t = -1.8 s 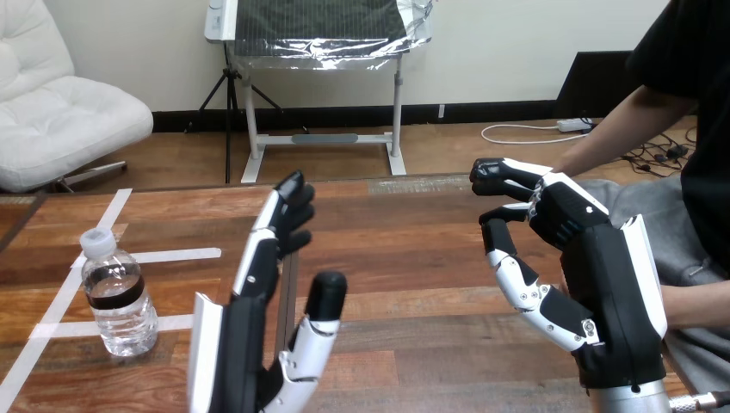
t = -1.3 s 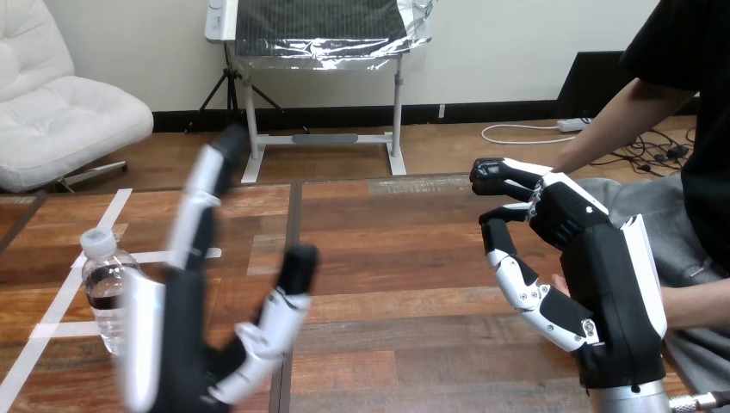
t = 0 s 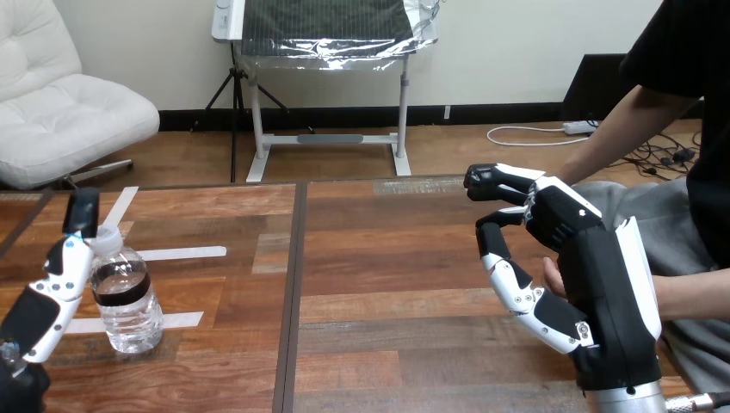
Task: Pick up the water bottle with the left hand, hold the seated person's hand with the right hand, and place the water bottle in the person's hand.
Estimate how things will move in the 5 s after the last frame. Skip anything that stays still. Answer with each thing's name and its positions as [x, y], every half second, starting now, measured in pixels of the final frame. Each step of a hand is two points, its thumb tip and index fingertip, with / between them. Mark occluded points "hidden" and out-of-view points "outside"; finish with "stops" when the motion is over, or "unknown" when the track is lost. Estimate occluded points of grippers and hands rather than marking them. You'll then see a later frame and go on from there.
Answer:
left robot hand: [86, 193]/[0, 177] [103, 204]/[0, 186] [120, 216]/[0, 196] [137, 227]/[0, 205] [148, 227]/[17, 205] [158, 228]/[33, 206] [160, 234]/[44, 217] [168, 247]/[64, 230] [176, 260]/[85, 243] [181, 269]/[97, 251] [181, 272]/[99, 253]
person's left hand: [546, 260]/[547, 278] [548, 260]/[549, 278] [549, 260]/[550, 278] [551, 260]/[551, 278] [549, 258]/[550, 276] [547, 255]/[548, 273] [545, 250]/[543, 271] [543, 257]/[541, 277] [541, 264]/[539, 284] [545, 272]/[540, 289] [557, 279]/[544, 291]

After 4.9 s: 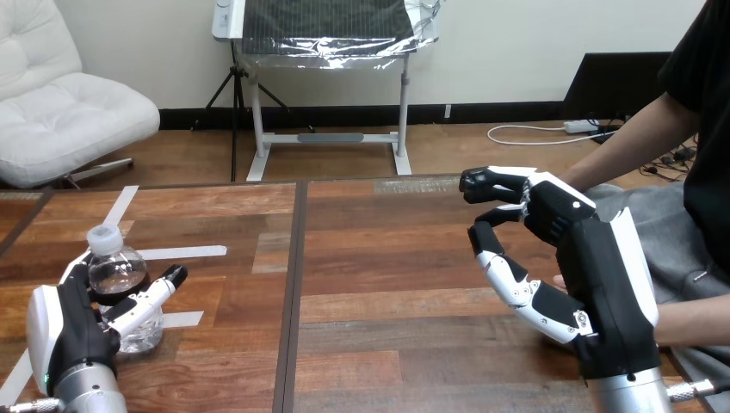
clear water bottle with black band: [123, 293] [129, 293] [131, 296] [133, 297] [141, 302] [145, 302] [151, 300] [157, 293] [178, 284] [219, 256] [245, 238]
left robot hand: [181, 270]/[98, 252] [181, 281]/[103, 258] [178, 301]/[107, 266] [175, 296]/[109, 265] [180, 297]/[116, 268] [184, 296]/[119, 268] [189, 294]/[124, 267] [196, 286]/[129, 260] [217, 278]/[146, 253] [261, 250]/[180, 220] [287, 232]/[201, 199]

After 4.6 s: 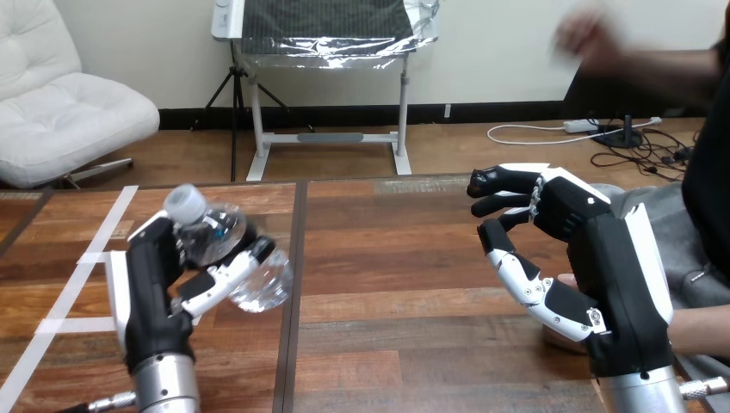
clear water bottle with black band: [228, 249] [249, 235] [266, 229] [277, 226] [283, 228] [290, 232] [295, 232] [293, 228] [292, 227] [292, 232] [291, 235]
left robot hand: [270, 243]/[187, 212] [291, 230]/[205, 196] [309, 224]/[219, 189] [322, 223]/[228, 186] [329, 226]/[234, 185] [336, 230]/[242, 185] [341, 231]/[246, 183] [340, 228]/[244, 181] [339, 227]/[243, 180] [338, 232]/[241, 184] [338, 235]/[241, 187]
right robot hand: [488, 225]/[471, 186] [489, 224]/[472, 184] [485, 228]/[473, 184] [490, 252]/[487, 182] [516, 294]/[519, 187] [554, 320]/[549, 213] [583, 337]/[571, 230] [604, 353]/[587, 247] [621, 370]/[601, 266] [630, 383]/[608, 282] [633, 388]/[616, 288]
person's right hand: [567, 25]/[558, 43] outside outside outside outside outside outside outside outside [505, 91]/[499, 109] [517, 163]/[509, 177]

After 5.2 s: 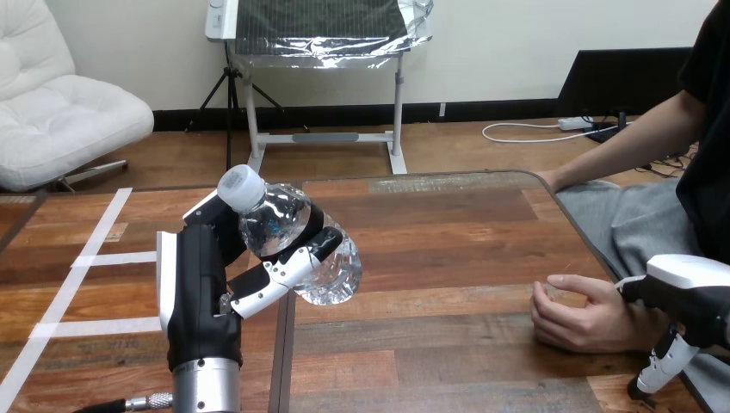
right robot hand: [634, 391]/[619, 291] [640, 396]/[623, 294] [642, 386]/[619, 294] [654, 377]/[627, 294] [669, 368]/[643, 294] [674, 363]/[650, 291] [673, 363]/[648, 290] [672, 364]/[647, 289] [666, 362]/[643, 289] [650, 352]/[636, 290] [644, 349]/[631, 288]
person's left hand: [549, 278]/[536, 284] [544, 277]/[532, 282] [538, 276]/[526, 280] [537, 276]/[525, 280] [538, 278]/[527, 282] [536, 276]/[525, 280] [535, 274]/[524, 278] [534, 273]/[524, 277] [533, 271]/[524, 274] [534, 269]/[525, 272] [535, 266]/[526, 269]

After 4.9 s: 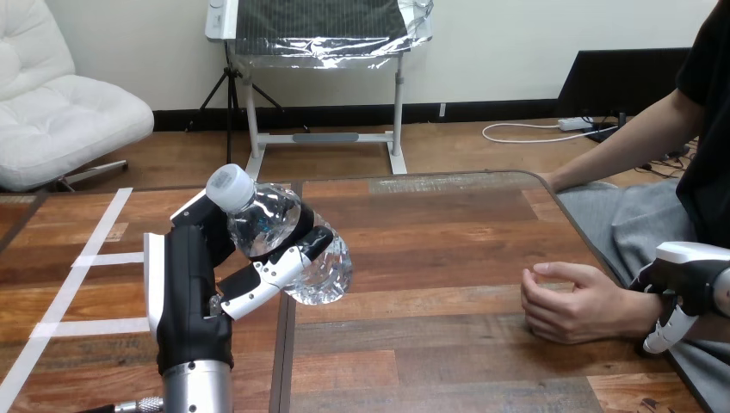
right robot hand: [644, 348]/[631, 289] [643, 350]/[634, 284] [640, 346]/[634, 279] [635, 344]/[629, 274] [633, 344]/[627, 272] [630, 340]/[623, 269] [629, 336]/[620, 267] [629, 335]/[621, 267] [625, 333]/[623, 268] [622, 334]/[624, 269] [615, 333]/[620, 270]
person's left hand: [535, 267]/[526, 270] [537, 260]/[528, 263] [538, 252]/[529, 256] [539, 248]/[529, 252] [539, 246]/[530, 249] [539, 244]/[530, 247] [538, 243]/[529, 245] [536, 242]/[527, 245] [534, 243]/[525, 246] [537, 245]/[529, 248] [540, 252]/[530, 254]

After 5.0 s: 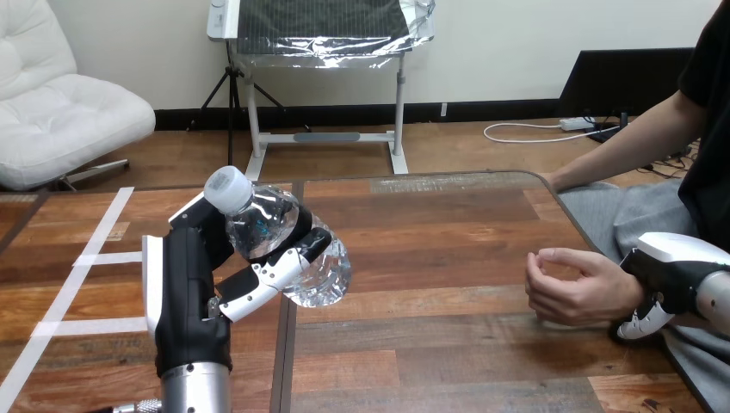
clear water bottle with black band: [278, 237] [285, 236] [301, 231] [317, 225] [333, 220] [353, 217] [373, 213] [394, 210] [417, 208] [433, 208] [435, 210]
left robot hand: [327, 235]/[227, 188] [333, 234]/[234, 185] [349, 230]/[252, 176] [364, 227]/[270, 168] [380, 224]/[287, 160] [400, 223]/[309, 154] [420, 222]/[331, 149] [441, 222]/[353, 144] [465, 223]/[376, 139] [481, 224]/[393, 138] [484, 225]/[397, 140]
right robot hand: [615, 333]/[620, 270] [615, 333]/[620, 268] [611, 327]/[619, 261] [607, 320]/[618, 254] [603, 314]/[617, 246] [598, 310]/[612, 240] [592, 307]/[607, 233] [586, 302]/[601, 226] [576, 291]/[590, 213] [568, 284]/[580, 203] [564, 281]/[575, 200]
person's left hand: [540, 252]/[530, 254] [540, 250]/[530, 252] [539, 240]/[529, 242] [539, 229]/[528, 232] [538, 219]/[527, 221] [532, 217]/[522, 219] [526, 216]/[516, 217] [519, 214]/[510, 215] [506, 213]/[498, 214] [496, 210]/[488, 212] [494, 211]/[485, 212]

